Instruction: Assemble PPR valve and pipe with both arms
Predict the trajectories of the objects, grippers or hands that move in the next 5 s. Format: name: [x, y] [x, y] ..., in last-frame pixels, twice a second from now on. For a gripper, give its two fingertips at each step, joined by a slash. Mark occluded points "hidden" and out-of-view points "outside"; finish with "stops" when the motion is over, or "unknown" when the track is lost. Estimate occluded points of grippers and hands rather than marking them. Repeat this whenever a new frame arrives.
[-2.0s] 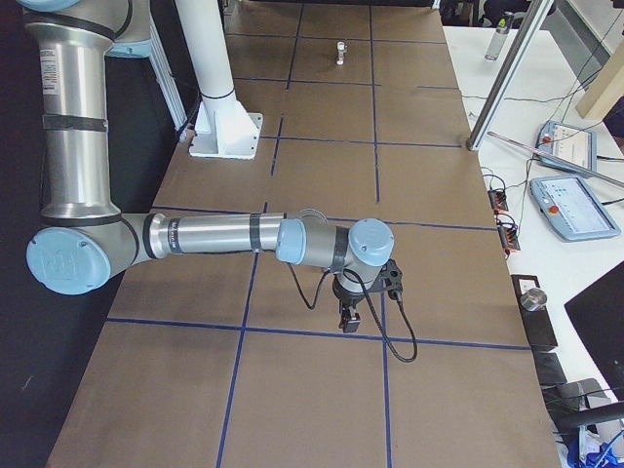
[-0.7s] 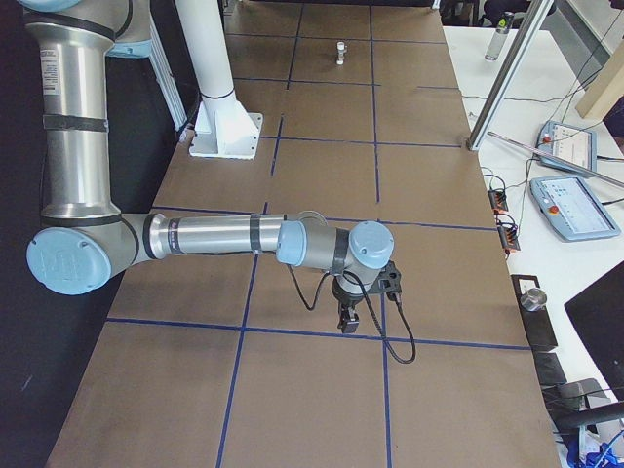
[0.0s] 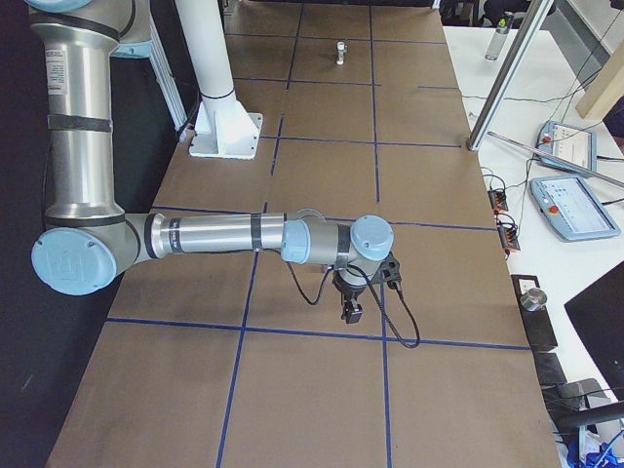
white PPR valve: [340, 53] [340, 53] [340, 53] [340, 53] [340, 53] [341, 53] [341, 54] [343, 63] [345, 77] [343, 96] [337, 116]
robot's left gripper: outside/[344, 7] [344, 11]/[342, 17] [342, 25]/[340, 32] [340, 36]/[339, 44] [338, 41]/[337, 50] [338, 44]/[337, 51] [338, 47]/[338, 51] [345, 48]/[344, 51] [349, 61]/[349, 63] [338, 88]/[338, 91] [336, 109]/[335, 113]

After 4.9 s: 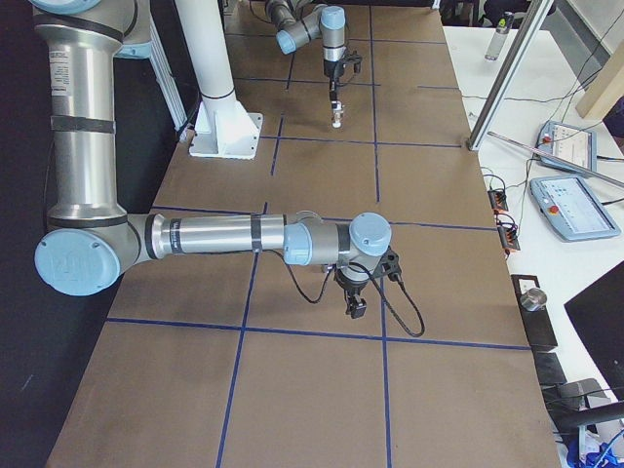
white PPR valve: [337, 115] [336, 121] [335, 127] stops
robot's left gripper: [335, 105]/[334, 109] [339, 117]/[339, 122] [336, 121]/[336, 126] [333, 122]/[332, 128] [332, 117]/[331, 129] [333, 104]/[331, 116] [337, 87]/[337, 97] [342, 77]/[344, 87] stops
robot's right gripper: [338, 280]/[349, 311] [338, 279]/[349, 309] [338, 277]/[349, 307] [338, 275]/[349, 305] [337, 273]/[349, 303] [337, 257]/[345, 286] [337, 243]/[338, 270] [332, 246]/[332, 271] [328, 249]/[329, 272] [325, 257]/[325, 273] [324, 258]/[325, 265]

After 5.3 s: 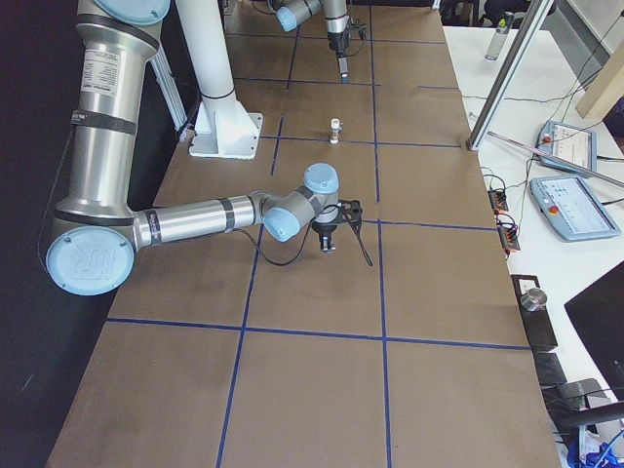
small metal pipe fitting: [329, 247] [336, 192] [343, 138] [344, 113] [340, 107] [338, 111] [337, 113] [335, 115] [334, 116] [334, 116] hidden
robot's left gripper: [342, 75]/[344, 84] [342, 67]/[343, 77] [341, 63]/[340, 74] [339, 62]/[337, 74] [338, 63]/[336, 75] [337, 63]/[336, 75] [337, 63]/[336, 75] [337, 64]/[336, 75] [337, 64]/[336, 75] [338, 63]/[336, 75] [340, 59]/[338, 70]
robot's right gripper: [327, 242]/[327, 249] [345, 179]/[343, 186] [344, 125]/[342, 131] [346, 102]/[343, 108] [341, 102]/[338, 107] [339, 107]/[335, 112] [338, 110]/[334, 114] [336, 112]/[333, 116] [335, 111]/[330, 118] [339, 99]/[329, 114] [342, 114]/[333, 132]

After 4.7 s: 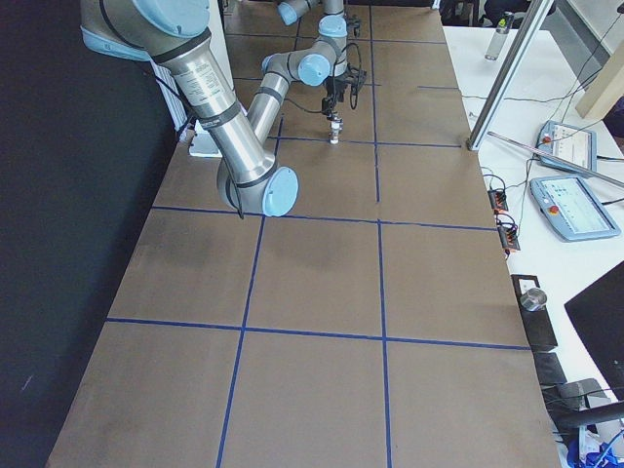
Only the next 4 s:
robot's left gripper: [338, 63]/[337, 74] [344, 52]/[341, 62] [351, 29]/[346, 39] [352, 9]/[345, 17] outside/[347, 1] outside/[344, 0] stops
robot's right gripper: [340, 103]/[330, 119] [344, 128]/[337, 147] [352, 164]/[349, 185] [358, 215]/[361, 242] [352, 281]/[359, 315] [336, 308]/[343, 343] stops

